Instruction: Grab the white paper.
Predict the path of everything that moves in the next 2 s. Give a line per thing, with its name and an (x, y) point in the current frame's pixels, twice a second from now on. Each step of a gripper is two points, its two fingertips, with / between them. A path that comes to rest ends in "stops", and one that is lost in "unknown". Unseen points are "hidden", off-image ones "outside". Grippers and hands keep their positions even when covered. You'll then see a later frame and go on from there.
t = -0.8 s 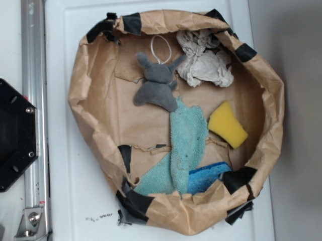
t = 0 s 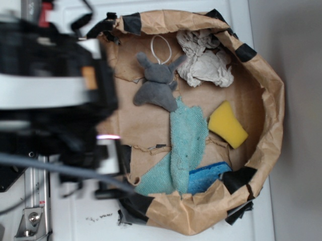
black robot gripper: (48, 83)/(108, 80) (153, 70)/(206, 69) (190, 60)/(218, 62) (203, 57)/(217, 59) (211, 52)/(227, 54)

